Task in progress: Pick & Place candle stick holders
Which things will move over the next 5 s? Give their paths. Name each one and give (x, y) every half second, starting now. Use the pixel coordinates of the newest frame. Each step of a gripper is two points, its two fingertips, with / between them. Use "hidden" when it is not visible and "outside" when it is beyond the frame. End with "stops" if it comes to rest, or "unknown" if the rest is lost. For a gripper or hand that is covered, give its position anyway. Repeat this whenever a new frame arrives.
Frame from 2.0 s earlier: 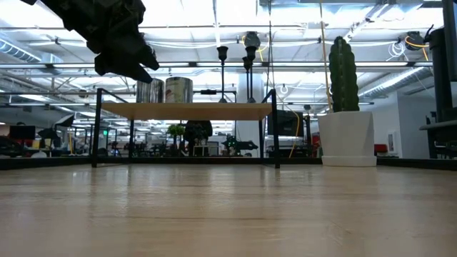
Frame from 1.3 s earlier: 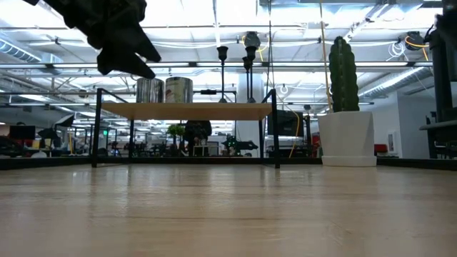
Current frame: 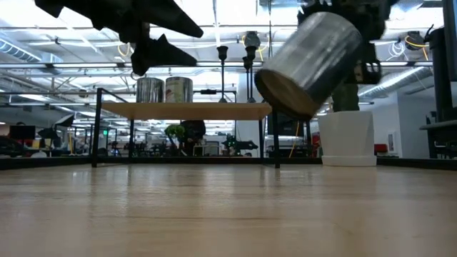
shiny silver cylindrical candle holder: (310, 66) (263, 62) (233, 53) (214, 41) (211, 37) (209, 34) (208, 34) (204, 38) (182, 52) (161, 52) (154, 47)
robot's left gripper: (197, 63)/(202, 36) (202, 53)/(202, 15) (202, 56)/(200, 6) (198, 56)/(192, 7) (212, 59)/(209, 8) (236, 63)/(234, 8) (232, 67)/(233, 17) (228, 70)/(230, 21) (206, 89)/(207, 44) (179, 81)/(185, 51) (162, 52)/(182, 36)
robot's right gripper: (332, 81)/(332, 81) (287, 74)/(287, 74) (250, 67)/(250, 67) (238, 55)/(238, 55) (234, 52)/(234, 52) (231, 49)/(231, 49) (232, 50)/(232, 50) (228, 43)/(229, 46) (227, 19)/(231, 39) (280, 16)/(281, 33) (327, 20)/(327, 40)

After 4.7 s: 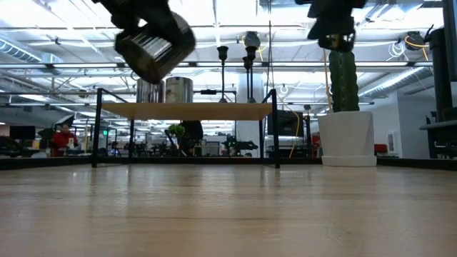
shiny silver cylindrical candle holder: (156, 48) (153, 46) (151, 48) (151, 61) (152, 73) (152, 79) (152, 82) (154, 84) stops
robot's left gripper: (174, 70)/(187, 46) (155, 43)/(178, 31) (151, 50)/(175, 45) (150, 65)/(175, 59) (146, 74)/(172, 65) (148, 80)/(174, 74) (146, 82)/(172, 78) (150, 90)/(177, 85) (150, 90)/(177, 85) (149, 82)/(177, 79) (153, 71)/(180, 68)
robot's right gripper: (305, 21)/(306, 39) (335, 21)/(333, 41) (343, 43)/(339, 59) (344, 29)/(339, 44) stops

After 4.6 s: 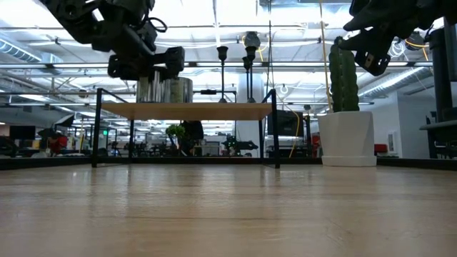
robot's left gripper: (150, 80)/(178, 77) (153, 66)/(181, 64) (150, 46)/(177, 45) (152, 19)/(178, 6) (146, 35)/(169, 23) (151, 57)/(162, 54) (153, 72)/(162, 70) (152, 79)/(162, 79) (154, 48)/(163, 45) (135, 28)/(141, 21) (139, 30)/(139, 30)

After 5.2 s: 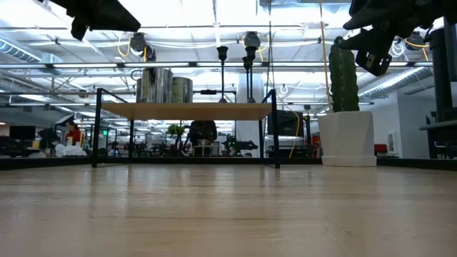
robot's left gripper: (139, 30)/(141, 27) (138, 1)/outside (116, 16)/(113, 10) (101, 34)/(97, 29) (96, 40)/(92, 35) (97, 54)/(93, 50) stops
robot's right gripper: (344, 29)/(340, 45) (337, 31)/(333, 45) outside/(343, 16) (367, 12)/(356, 29) (379, 28)/(366, 43) (382, 35)/(369, 48) (380, 51)/(367, 59) stops

